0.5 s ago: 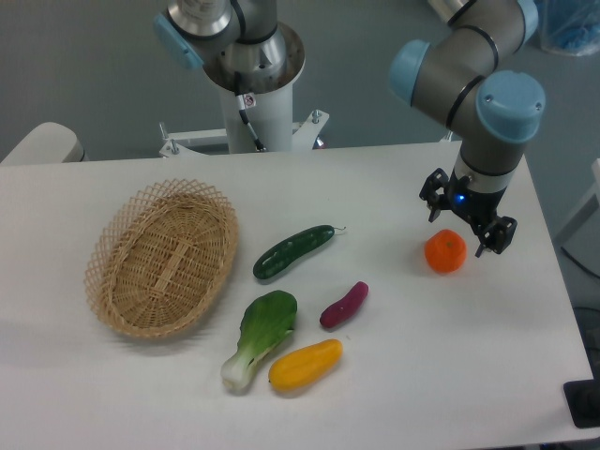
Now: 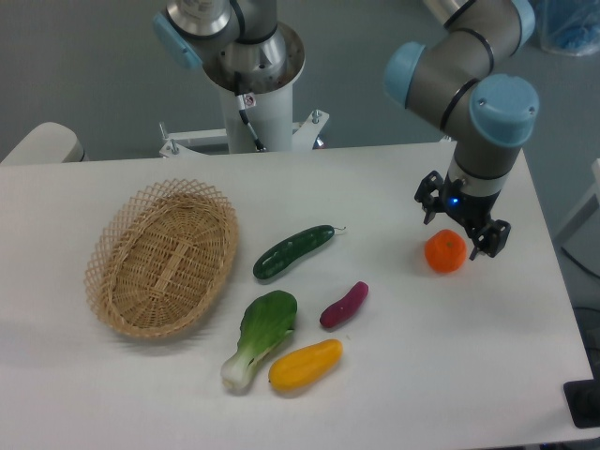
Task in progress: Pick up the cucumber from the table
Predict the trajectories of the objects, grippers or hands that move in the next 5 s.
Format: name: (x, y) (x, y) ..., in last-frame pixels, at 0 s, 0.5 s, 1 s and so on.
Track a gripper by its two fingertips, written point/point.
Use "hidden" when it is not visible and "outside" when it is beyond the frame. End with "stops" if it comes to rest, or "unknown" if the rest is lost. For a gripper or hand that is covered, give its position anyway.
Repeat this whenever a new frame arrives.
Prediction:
dark green cucumber: (293, 251) (293, 251) (293, 251) (293, 251) (293, 251) (293, 251) (293, 251) (295, 251) (313, 257) (352, 264) (404, 265)
gripper: (474, 254)/(431, 222) (448, 261)/(409, 228) (407, 260)/(370, 227) (356, 243)/(325, 208) (325, 252)/(292, 219) (307, 259)/(274, 227) (302, 259)/(277, 234) (295, 253)/(288, 246) (314, 258)/(308, 253) (348, 267)/(342, 262) (411, 265)/(405, 262)

